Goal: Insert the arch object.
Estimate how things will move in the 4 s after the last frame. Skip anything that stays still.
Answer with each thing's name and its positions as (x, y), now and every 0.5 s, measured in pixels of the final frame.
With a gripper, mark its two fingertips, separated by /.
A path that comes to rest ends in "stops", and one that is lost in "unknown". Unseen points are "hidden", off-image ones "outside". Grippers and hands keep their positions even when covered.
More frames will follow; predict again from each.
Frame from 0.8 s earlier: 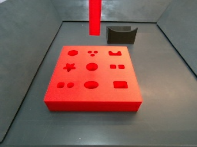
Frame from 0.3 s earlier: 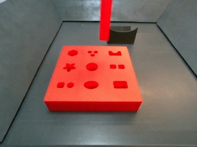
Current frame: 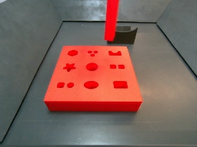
red arch peg: (112, 14) (114, 16) (116, 21) (123, 29) (119, 29) (121, 31) (120, 33) (120, 35) (119, 36)
robot gripper: outside outside (123, 4)/(116, 1) (130, 18)/(124, 14) (124, 18)/(121, 14) (126, 20)/(123, 16) (125, 22)/(122, 18) (124, 24)/(121, 20) (123, 26)/(120, 21)

